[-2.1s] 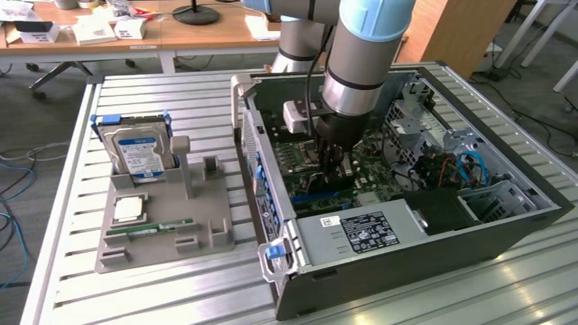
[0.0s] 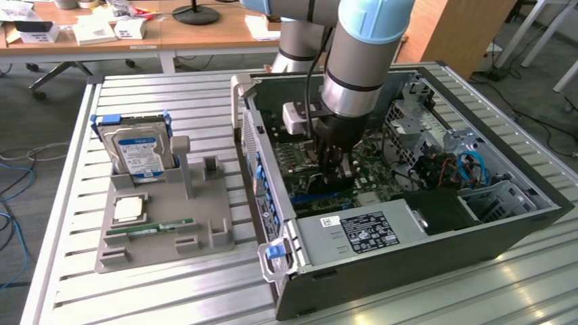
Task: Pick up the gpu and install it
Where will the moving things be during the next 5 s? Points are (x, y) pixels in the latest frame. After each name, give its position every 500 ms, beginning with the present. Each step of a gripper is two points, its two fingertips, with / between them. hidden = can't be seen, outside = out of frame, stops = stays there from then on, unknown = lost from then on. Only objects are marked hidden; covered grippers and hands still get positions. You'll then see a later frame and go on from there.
gripper: (321, 182)/(324, 189) (321, 182)/(324, 189) (321, 182)/(324, 189) (321, 182)/(324, 189) (320, 179)/(325, 192) (320, 179)/(325, 192) (321, 176)/(326, 189) (322, 171)/(327, 184) (323, 165)/(329, 178) (325, 159)/(331, 172) (326, 154)/(333, 167)

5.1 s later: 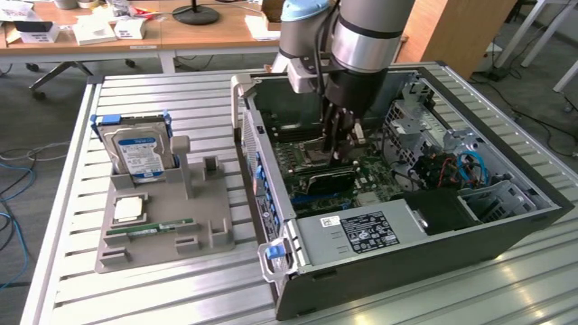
gripper: (327, 153)/(333, 166) (328, 148)/(334, 161) (329, 145)/(335, 158) (329, 143)/(336, 157) (329, 143)/(336, 156) (329, 143)/(336, 156) (329, 143)/(336, 156) (331, 147)/(334, 154) stops

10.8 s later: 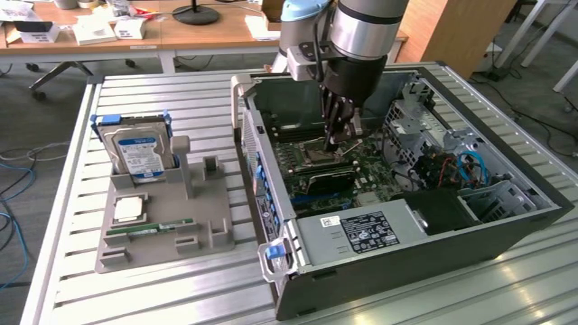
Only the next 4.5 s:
gripper: (329, 151)/(329, 151) (329, 152)/(329, 152) (328, 153)/(328, 153) (328, 155)/(328, 155) (327, 157)/(327, 157) (327, 158)/(327, 158) (326, 159)/(326, 159) (325, 159)/(325, 160) stops

